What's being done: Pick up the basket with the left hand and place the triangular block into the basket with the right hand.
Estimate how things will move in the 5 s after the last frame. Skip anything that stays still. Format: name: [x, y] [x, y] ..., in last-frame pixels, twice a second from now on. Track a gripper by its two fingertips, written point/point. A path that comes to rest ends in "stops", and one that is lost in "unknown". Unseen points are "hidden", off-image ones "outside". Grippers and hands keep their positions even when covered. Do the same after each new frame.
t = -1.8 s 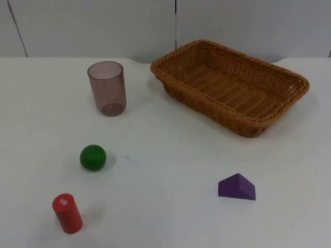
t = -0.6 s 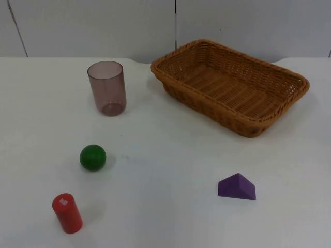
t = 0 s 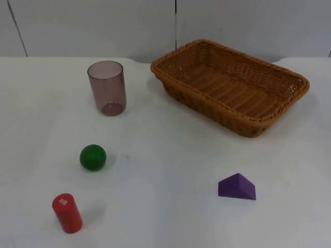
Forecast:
brown wicker basket: [230, 87] [230, 87] [230, 87] [230, 87] [230, 87] [230, 87] [230, 87] [233, 85] [242, 77] [251, 69] [217, 86]
robot's left gripper: outside [166, 78]/[222, 70] [205, 87]/[247, 61] [189, 112]/[223, 87] [198, 107]/[229, 81] [202, 116]/[232, 88] [210, 109]/[224, 96] [218, 113]/[222, 109] [212, 112]/[216, 109] [221, 70]/[228, 69] [173, 100]/[180, 98]

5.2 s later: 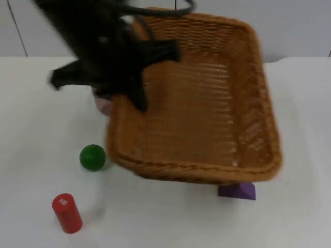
brown wicker basket: [192, 99] [89, 72] [87, 71] [90, 68] [92, 64] [92, 64] [93, 64] [93, 64] [93, 64] [93, 64] [108, 71]
purple triangular block: [237, 188] [237, 188] [237, 188] [237, 188] [237, 188] [237, 188] [237, 188] [237, 188] [236, 184] [232, 176] [259, 123]
robot's left gripper: [126, 105]/[133, 103] [39, 91]/[46, 87] [40, 90]/[47, 87] [43, 87]/[50, 84] [45, 85]/[52, 82] [46, 84]/[53, 81] [46, 84]/[53, 81] [46, 84]/[53, 81] [46, 84]/[53, 81] [46, 84]/[53, 81] [63, 90]/[70, 87]
robot's right gripper: outside outside outside [282, 148]/[294, 110] [265, 196]/[267, 156] [245, 193]/[241, 154] [250, 204]/[243, 167] [246, 203]/[241, 168] [244, 200]/[241, 176] [239, 188]/[241, 176] [257, 120]/[268, 112]

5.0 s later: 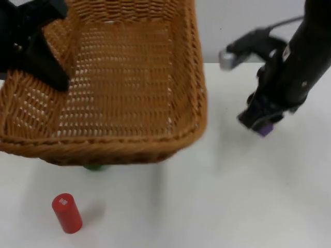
brown wicker basket: [108, 71] [143, 84] [200, 113] [205, 107] [207, 106] [207, 107] [204, 110] [200, 117] [204, 126] [223, 141] [230, 149]
purple triangular block: [259, 123] [318, 7] hidden [230, 68] [228, 80] [227, 89] [225, 93] [220, 100] [223, 111] [238, 129] [244, 137]
robot's left gripper: [63, 90]/[70, 87] [93, 102]/[100, 99] [142, 129]/[149, 126] [149, 123]/[156, 120] [149, 123]/[156, 120] [150, 123]/[156, 120] [149, 124]/[155, 121] [146, 121]/[153, 118] [147, 153]/[153, 151] [175, 154]/[181, 152] [183, 161]/[188, 160]
robot's right gripper: [257, 120]/[268, 112] outside outside [233, 47]/[249, 41] [226, 73]/[242, 65] [205, 46]/[249, 25] outside outside outside outside outside

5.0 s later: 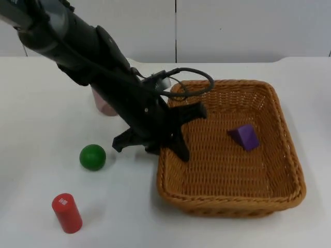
robot's left gripper: [183, 161]/[188, 160] [177, 159]/[187, 156] [163, 134]/[206, 121] [104, 31]/[154, 33] outside outside outside outside stops

